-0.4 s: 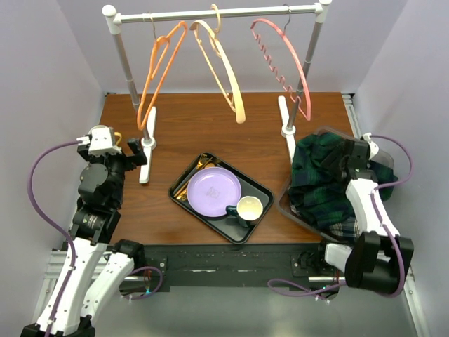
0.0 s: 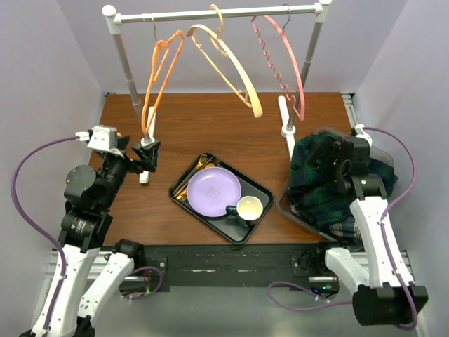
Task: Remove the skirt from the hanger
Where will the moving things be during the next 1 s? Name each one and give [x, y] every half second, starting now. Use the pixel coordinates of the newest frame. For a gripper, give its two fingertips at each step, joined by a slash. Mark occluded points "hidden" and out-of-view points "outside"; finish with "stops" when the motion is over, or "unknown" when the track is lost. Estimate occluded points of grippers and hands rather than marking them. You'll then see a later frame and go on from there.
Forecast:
robot's left gripper: [130, 136]/[159, 141] [144, 151]/[168, 162] [148, 153]/[170, 165]
robot's right gripper: [310, 157]/[332, 171] [298, 162]/[320, 166] [298, 165]/[320, 167]

